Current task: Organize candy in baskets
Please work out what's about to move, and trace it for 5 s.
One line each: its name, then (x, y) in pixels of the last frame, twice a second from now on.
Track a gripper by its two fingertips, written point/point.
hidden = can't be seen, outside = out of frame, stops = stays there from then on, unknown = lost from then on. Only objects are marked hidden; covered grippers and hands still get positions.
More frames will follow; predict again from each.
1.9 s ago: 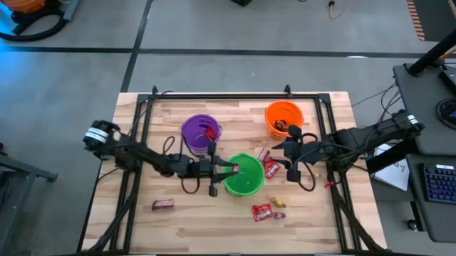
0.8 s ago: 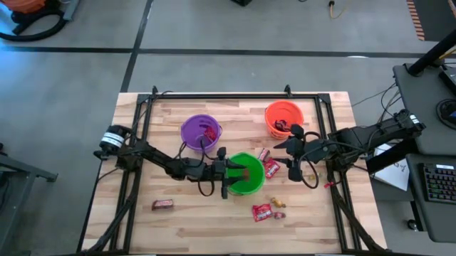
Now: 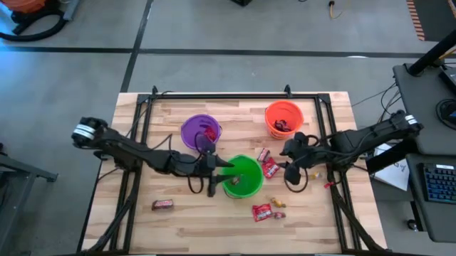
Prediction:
red Skittles packet: (270, 168) (270, 168) (270, 168) (270, 168) (270, 168) (270, 168) (270, 168) (270, 168) (269, 166) (274, 162) (279, 160)
robot's left gripper: (233, 167)/(234, 175) (218, 165)/(219, 173) (217, 164)/(217, 172) (217, 163)/(218, 171) (217, 163)/(218, 171) (218, 162)/(219, 171) (218, 162)/(219, 171) (219, 163)/(220, 171) stops
robot's right gripper: (278, 164)/(280, 155) (279, 173)/(282, 164) (277, 179)/(279, 170) (273, 176)/(275, 167) (273, 174)/(276, 165) (274, 174)/(277, 165) (274, 175)/(276, 167) (275, 172)/(275, 172) (275, 169)/(275, 169) (277, 163)/(277, 163) (284, 169)/(285, 167)

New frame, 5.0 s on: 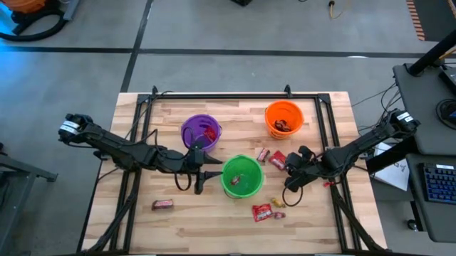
red Skittles packet: (279, 160) (279, 160) (278, 158) (279, 155) (278, 155) (273, 156) (268, 160) (265, 168) (264, 171) (264, 170) (245, 157)
robot's left gripper: (222, 163)/(223, 172) (222, 163)/(223, 172) (222, 164)/(223, 172) (222, 164)/(223, 172) (223, 163)/(223, 172) (224, 163)/(224, 172) (235, 165)/(235, 175) (252, 160)/(254, 175) (260, 166)/(261, 178) (261, 172)/(261, 172) (251, 163)/(251, 163)
robot's right gripper: (284, 169)/(285, 167) (280, 171)/(286, 160) (278, 170)/(284, 159) (282, 163)/(283, 162) (280, 163)/(280, 163) (281, 162)/(281, 162) (276, 164)/(276, 164) (275, 173)/(275, 173) (273, 172)/(273, 172) (273, 170)/(273, 167) (278, 170)/(276, 155)

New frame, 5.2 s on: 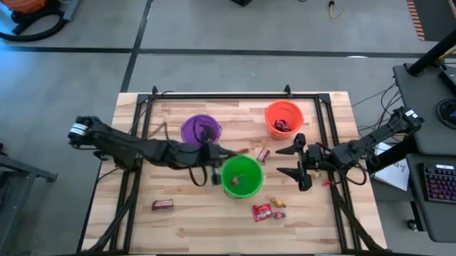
red Skittles packet: (238, 152) (212, 124) (207, 122) (203, 131) hidden (199, 140) stops
robot's left gripper: (237, 153)/(237, 153) (209, 126)/(209, 126) (203, 124)/(203, 124) (204, 130)/(204, 130) (204, 130)/(204, 131) (204, 130)/(205, 132) (214, 146)/(215, 148) (217, 184)/(217, 187) (216, 191)/(215, 194) stops
robot's right gripper: (277, 168)/(276, 152) (274, 167)/(274, 152) (273, 167)/(273, 154) (272, 168)/(272, 154) (272, 168)/(272, 154) (272, 168)/(272, 155) (273, 173)/(277, 164) (281, 193)/(286, 185) (282, 208)/(288, 198) (281, 208)/(287, 198) (278, 209)/(284, 199)

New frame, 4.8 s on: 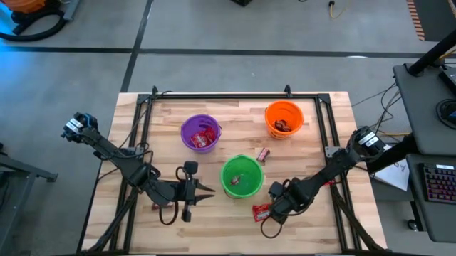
gold wrapped candy: hidden hidden hidden (279, 179) (268, 182) (250, 184) (240, 182) stops
robot's right gripper: (280, 209)/(287, 199) (277, 206)/(282, 198) (280, 202)/(281, 199) (278, 189)/(280, 186) (267, 183)/(267, 179) (246, 187)/(246, 183) (238, 184)/(238, 180) stops

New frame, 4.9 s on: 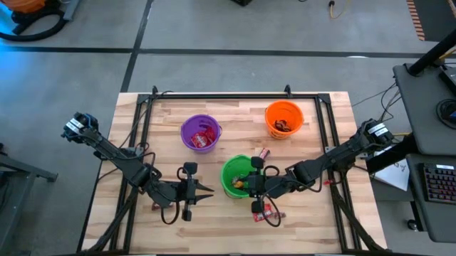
gold wrapped candy: (238, 184) (238, 181) (239, 174) (239, 174) (242, 179) stops
robot's left gripper: (214, 192)/(213, 194) (214, 192)/(213, 194) (213, 192)/(213, 194) (213, 192)/(213, 194) (213, 192)/(213, 194) (203, 192)/(203, 194) (181, 202)/(182, 204) (163, 202)/(166, 209) (158, 199)/(161, 209) (160, 205)/(161, 206) (190, 206)/(190, 209)
robot's right gripper: (236, 186)/(236, 182) (236, 183)/(236, 178) (238, 175)/(238, 171) (238, 176)/(239, 171) (238, 178)/(239, 168) (244, 180)/(245, 169) (249, 181)/(249, 170) (251, 182)/(251, 171) (251, 182)/(251, 171) (253, 184)/(253, 173) (251, 195)/(249, 184)

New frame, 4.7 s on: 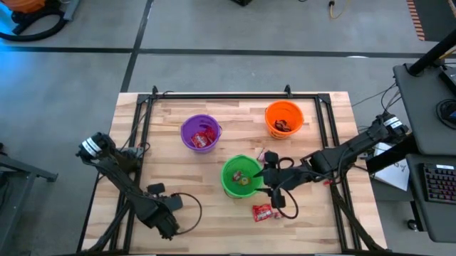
brown wrapped chocolate bar: hidden hidden (226, 193) (229, 189) (231, 187) (233, 184) (234, 183) (233, 183) (234, 178) (248, 150) (266, 119)
robot's left gripper: (165, 206)/(166, 209) (204, 202)/(205, 204) (223, 191)/(224, 194) (229, 184)/(230, 187) (230, 183)/(230, 186) (232, 181)/(233, 183) (233, 181)/(233, 183) (233, 181)/(233, 183) (231, 178)/(234, 187) (213, 167)/(217, 179) (205, 174)/(207, 184)
robot's right gripper: (255, 188)/(254, 177) (247, 197)/(245, 185) (241, 203)/(238, 191) (237, 197)/(236, 184) (235, 193)/(234, 179) (234, 192)/(234, 174) (234, 190)/(234, 175) (234, 186)/(234, 183) (234, 185)/(234, 183) (245, 151)/(246, 149) (272, 109)/(273, 108)

